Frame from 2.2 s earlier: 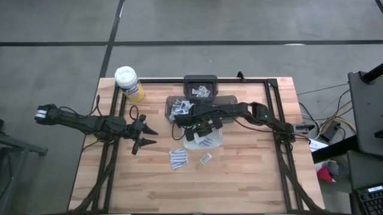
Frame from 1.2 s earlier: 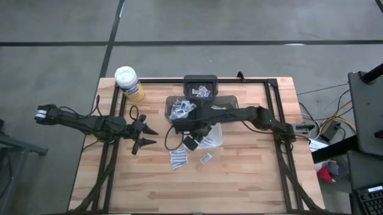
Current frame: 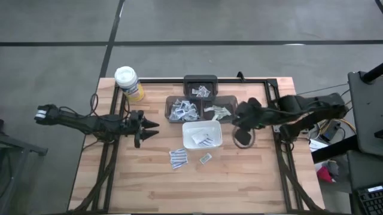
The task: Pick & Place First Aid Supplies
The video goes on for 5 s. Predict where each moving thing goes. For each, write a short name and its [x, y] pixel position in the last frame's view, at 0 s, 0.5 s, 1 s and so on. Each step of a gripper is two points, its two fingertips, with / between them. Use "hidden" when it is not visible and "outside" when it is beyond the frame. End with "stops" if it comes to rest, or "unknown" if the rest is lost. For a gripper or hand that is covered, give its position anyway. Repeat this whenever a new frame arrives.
robot's left gripper: [159, 125]/[159, 132] [162, 125]/[162, 131] [172, 128]/[173, 135] [177, 131]/[179, 139] [177, 138]/[180, 145] [177, 140]/[180, 147] [177, 140]/[180, 147] [176, 141]/[179, 147] [177, 141]/[179, 148] [170, 149]/[174, 155] [170, 152]/[174, 158]
robot's right gripper: [232, 123]/[232, 122] [237, 132]/[238, 130] [240, 133]/[240, 132] [245, 130]/[245, 129] [253, 130]/[252, 129] [255, 132]/[254, 131] [252, 133]/[252, 132] [251, 135]/[251, 134] [247, 140]/[246, 139] stops

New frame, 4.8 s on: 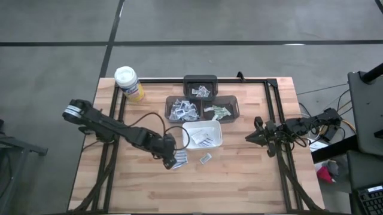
robot's left gripper: [170, 152]/[173, 158] [170, 152]/[174, 158] [171, 149]/[175, 155] [174, 149]/[178, 155] [173, 146]/[177, 152] [173, 146]/[177, 153] [173, 147]/[176, 151] [175, 149]/[176, 150] [176, 152]/[176, 152] [172, 152]/[172, 152] [172, 150]/[172, 150]

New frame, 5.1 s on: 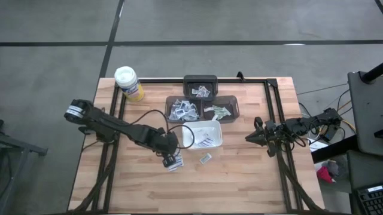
blue-striped bandage pack: [174, 158] [185, 146] [196, 134] [200, 131] [200, 133] stops
robot's left gripper: [172, 150]/[172, 150] [182, 147]/[182, 147] [192, 128]/[192, 128] [198, 121]/[198, 121] [199, 126]/[199, 126] [198, 129]/[198, 129] [198, 129]/[198, 129] [196, 128]/[199, 130] [191, 144]/[193, 147] [169, 151]/[173, 155] [164, 148]/[167, 151]

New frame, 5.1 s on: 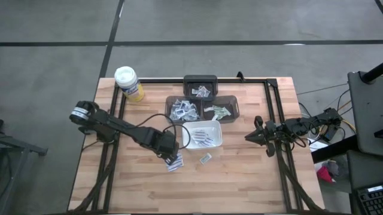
blue-striped bandage pack: [174, 157] [174, 157] [174, 157] [173, 157] [171, 159] [174, 157] [174, 159] [177, 162] [184, 162] [200, 137] [204, 121]
robot's left gripper: [164, 149]/[168, 152] [164, 150]/[168, 153] [164, 151]/[168, 154] [164, 154]/[167, 156] [165, 153]/[165, 153] [167, 151]/[167, 151] [167, 152]/[167, 152] [169, 156]/[169, 156] [176, 155]/[176, 155] [191, 134]/[191, 134] [193, 115]/[193, 115]

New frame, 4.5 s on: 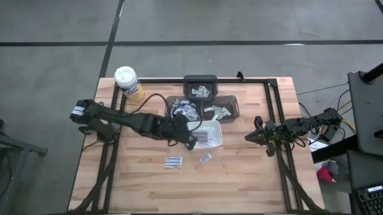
blue-striped bandage pack: [200, 137] [204, 121] [206, 122] [205, 129] [203, 131] [202, 134] stops
robot's left gripper: [191, 134]/[191, 134] [193, 115]/[193, 115] [198, 120]/[198, 120] [195, 129]/[195, 129] [193, 131]/[193, 131] [193, 132]/[194, 132] [195, 133]/[199, 136] [184, 141]/[189, 144] [171, 151]/[175, 153] [162, 153]/[166, 155] [162, 157]/[166, 159]

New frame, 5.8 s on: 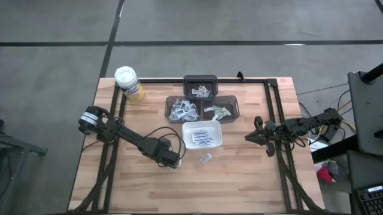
blue-striped bandage pack: [173, 162] [172, 163] [170, 164] [170, 166] [178, 165] [195, 153] [201, 136] [201, 127] [204, 129] hidden hidden
robot's left gripper: [163, 158]/[167, 160] [163, 158]/[163, 158] [163, 158]/[163, 158] [165, 158]/[165, 158] [170, 155]/[170, 155] [190, 146]/[190, 146] [194, 132]/[194, 132] [193, 123]/[193, 123] [197, 125]/[197, 125] [198, 126]/[198, 126] [199, 131]/[199, 131]

